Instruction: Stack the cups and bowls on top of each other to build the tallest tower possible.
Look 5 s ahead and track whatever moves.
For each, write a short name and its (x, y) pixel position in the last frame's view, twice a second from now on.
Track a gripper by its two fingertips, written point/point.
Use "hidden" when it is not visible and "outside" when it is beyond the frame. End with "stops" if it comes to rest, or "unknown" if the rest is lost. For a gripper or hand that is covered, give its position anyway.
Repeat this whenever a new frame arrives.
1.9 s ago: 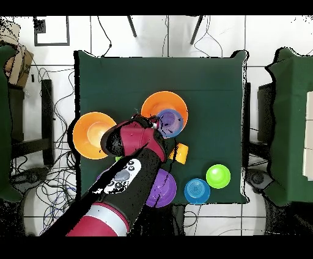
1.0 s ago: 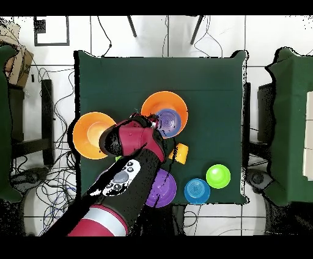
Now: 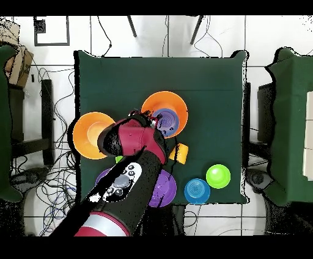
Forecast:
gripper: (153, 111)/(162, 114) (152, 110)/(161, 114) (163, 124)/(172, 129) (193, 152)/(201, 159) (205, 182)/(212, 188) (182, 194)/(192, 197) (157, 203)/(167, 202) (155, 200)/(165, 199) (163, 199)/(173, 198) (164, 202)/(173, 201) (167, 196)/(177, 195)

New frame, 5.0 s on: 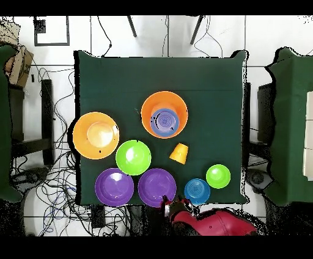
gripper: (166, 196)/(176, 196) (172, 189)/(182, 189) (178, 187)/(188, 186) (185, 184)/(194, 184) (188, 185)/(198, 186) (188, 185)/(197, 185) (191, 187)/(200, 189) (192, 189)/(201, 190) (191, 187)/(200, 189) (191, 186)/(199, 188) (195, 187)/(195, 187)

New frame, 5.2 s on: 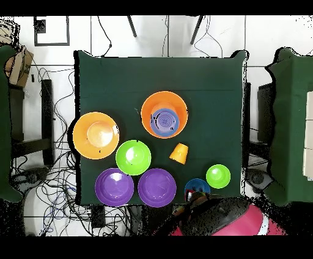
gripper: (196, 187)/(198, 188) (194, 186)/(203, 187) (198, 181)/(206, 183) (199, 178)/(208, 180) (200, 178)/(209, 180) (195, 179)/(204, 181) (192, 178)/(201, 180) (191, 178)/(200, 179) (192, 177)/(201, 179) (191, 175)/(200, 177) (185, 176)/(194, 178)

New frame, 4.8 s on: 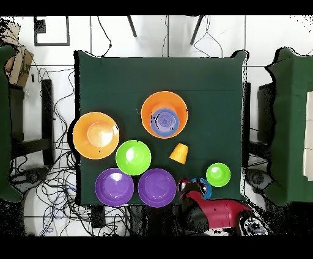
translucent blue cup: (199, 190) (199, 190) (199, 190) (197, 190) (198, 189) (201, 187) (205, 183) (204, 178) (199, 170) (190, 162) (189, 158)
gripper: (187, 175)/(196, 177) (182, 179)/(191, 180) (178, 185)/(186, 187) (183, 187)/(183, 187) (185, 186)/(185, 186) (189, 182)/(189, 182) (194, 176)/(194, 176) (194, 172)/(194, 172) (189, 164)/(189, 164) (179, 155)/(179, 155) (175, 151)/(175, 151)

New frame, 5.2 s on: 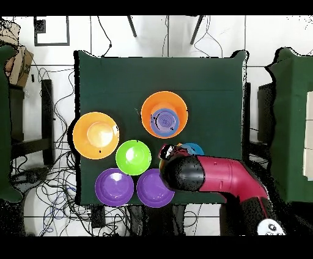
translucent blue cup: (190, 157) (198, 159) (188, 153) (181, 144) (180, 136) (178, 135) (174, 135) (167, 129) (159, 124) hidden hidden
gripper: (179, 151)/(179, 151) (190, 151)/(190, 151) (178, 147)/(178, 147) (166, 136)/(166, 136) (170, 130)/(170, 130) (166, 129)/(166, 129) (164, 129)/(164, 129) (159, 124)/(159, 124) (149, 118)/(149, 118) (146, 121)/(146, 121) (133, 123)/(133, 123)

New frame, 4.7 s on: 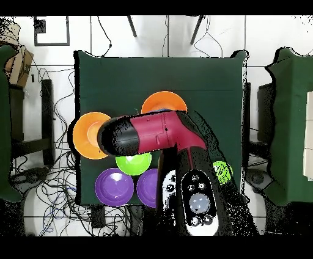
gripper: (145, 122)/(145, 122) (124, 123)/(124, 123) (120, 119)/(120, 119) (137, 117)/(137, 117) (146, 118)/(146, 118) (151, 114)/(151, 114) (152, 111)/(152, 111) (154, 109)/(154, 109) (156, 108)/(156, 108) (157, 107)/(157, 107) (159, 107)/(159, 107)

